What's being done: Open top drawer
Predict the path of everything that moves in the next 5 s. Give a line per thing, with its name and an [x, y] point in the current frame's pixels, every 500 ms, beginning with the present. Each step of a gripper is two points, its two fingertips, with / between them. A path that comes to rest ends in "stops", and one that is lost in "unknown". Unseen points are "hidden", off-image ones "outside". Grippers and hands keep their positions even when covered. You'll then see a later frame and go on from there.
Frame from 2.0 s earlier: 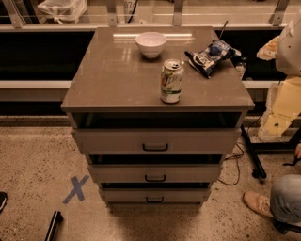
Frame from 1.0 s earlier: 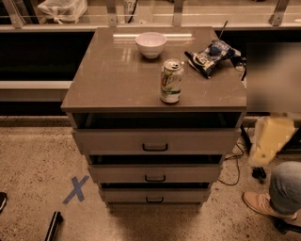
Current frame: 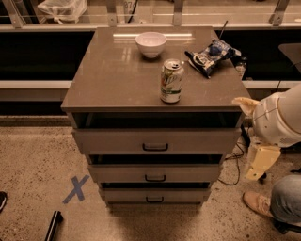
grey top drawer: [156, 135] [156, 135] [156, 135] [156, 135] [156, 135] [156, 135] [156, 135] [156, 135] [156, 136] [156, 138] [156, 143]
robot gripper with yellow fingers: [233, 101]/[249, 178] [227, 110]/[243, 183] [221, 119]/[237, 188] [215, 125]/[229, 190] [208, 124]/[220, 185] [201, 122]/[210, 180] [194, 124]/[200, 169] [194, 125]/[198, 164] [194, 126]/[197, 162] [194, 132]/[197, 165] [195, 141]/[200, 175]

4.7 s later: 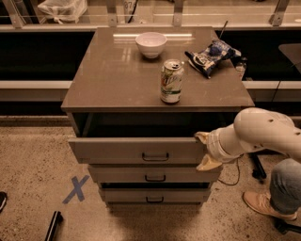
grey top drawer: [156, 140] [156, 145] [156, 146] [156, 146] [156, 146] [156, 148] [157, 152] stops
robot gripper with yellow fingers: [195, 135]/[198, 169] [196, 143]/[202, 178] [197, 137]/[206, 185] [198, 131]/[208, 187] [196, 142]/[204, 183] [197, 149]/[203, 181] [199, 151]/[213, 189] [202, 139]/[224, 193] [203, 132]/[218, 176] [203, 138]/[208, 156] [203, 143]/[204, 149]

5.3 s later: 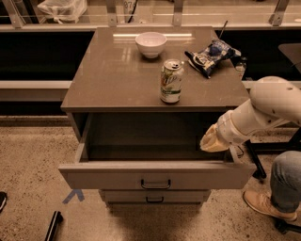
grey top drawer: [157, 154] [157, 154] [157, 154] [157, 156] [157, 157] [157, 159] [157, 162] [158, 166] stops
robot gripper with yellow fingers: [201, 145]/[202, 149] [193, 149]/[194, 154] [184, 153]/[185, 158] [183, 157]/[185, 162] [182, 161]/[184, 167] [182, 165]/[185, 171] [182, 169]/[185, 176] [184, 172]/[187, 179] [188, 167]/[191, 174] [192, 163]/[195, 169] [197, 159]/[199, 165]

